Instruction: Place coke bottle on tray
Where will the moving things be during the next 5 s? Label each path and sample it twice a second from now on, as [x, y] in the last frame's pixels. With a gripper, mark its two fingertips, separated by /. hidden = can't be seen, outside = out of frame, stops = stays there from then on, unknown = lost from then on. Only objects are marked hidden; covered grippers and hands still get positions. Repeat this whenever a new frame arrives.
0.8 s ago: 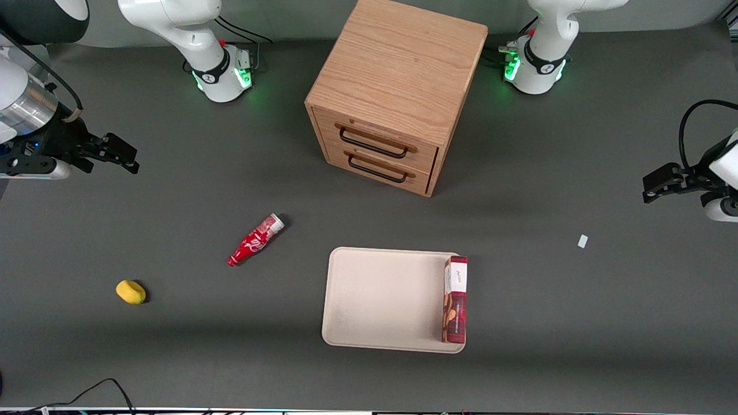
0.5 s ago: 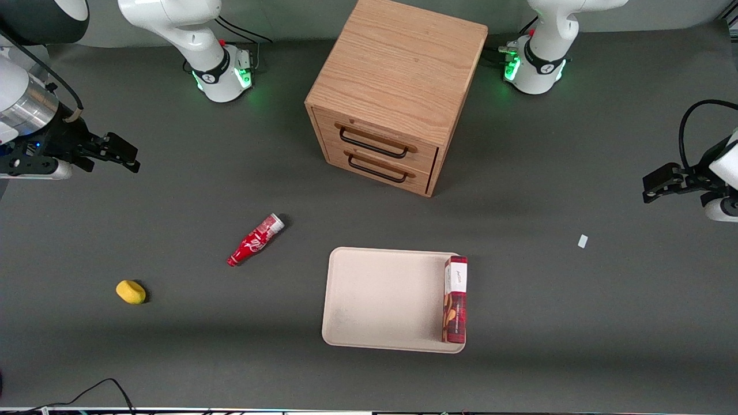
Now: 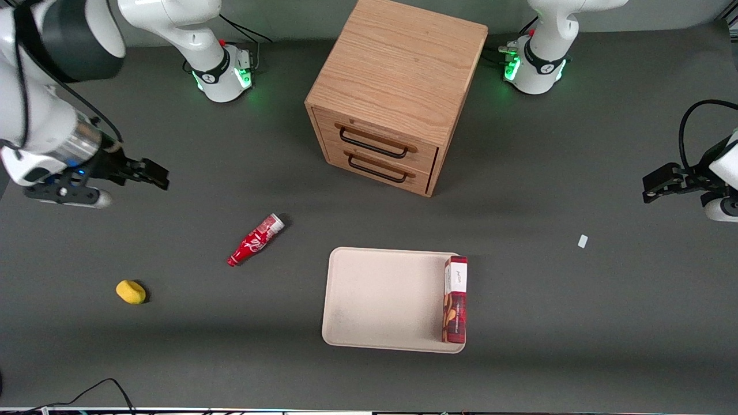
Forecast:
red coke bottle: [256, 240] [256, 240] [256, 240] [256, 240] [257, 241] [258, 244] [260, 252] [279, 269] [327, 288] [346, 288] [349, 291]
gripper: [128, 183]/[167, 187] [206, 208]/[234, 225] [234, 221]/[255, 242] [249, 227]/[268, 247] [254, 231]/[269, 248] [257, 235]/[268, 247] [257, 244]/[270, 256] [275, 262]/[294, 268] [319, 284]/[338, 282] [338, 285]/[356, 282] [339, 289]/[357, 287]

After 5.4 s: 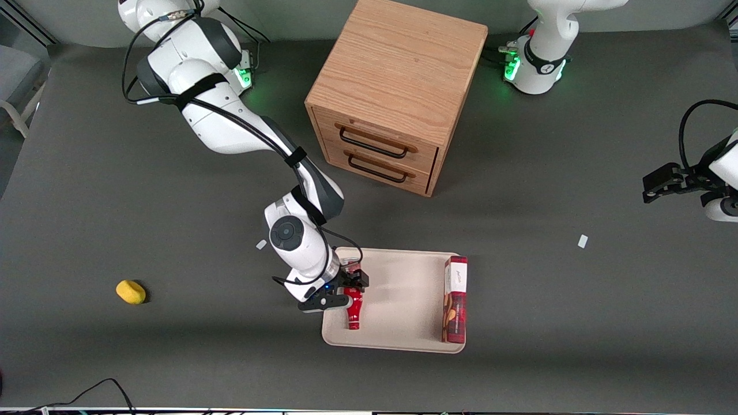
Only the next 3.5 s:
red coke bottle: [354, 293] [356, 293] [354, 293] [353, 294] [357, 293] [362, 293] [370, 293] [377, 293]
gripper: [334, 294]/[363, 290] [332, 294]/[362, 290] [331, 295]/[361, 290] [326, 298]/[357, 294] [280, 290]/[313, 289] [200, 250]/[236, 255] [122, 227]/[162, 229] [88, 195]/[131, 198]

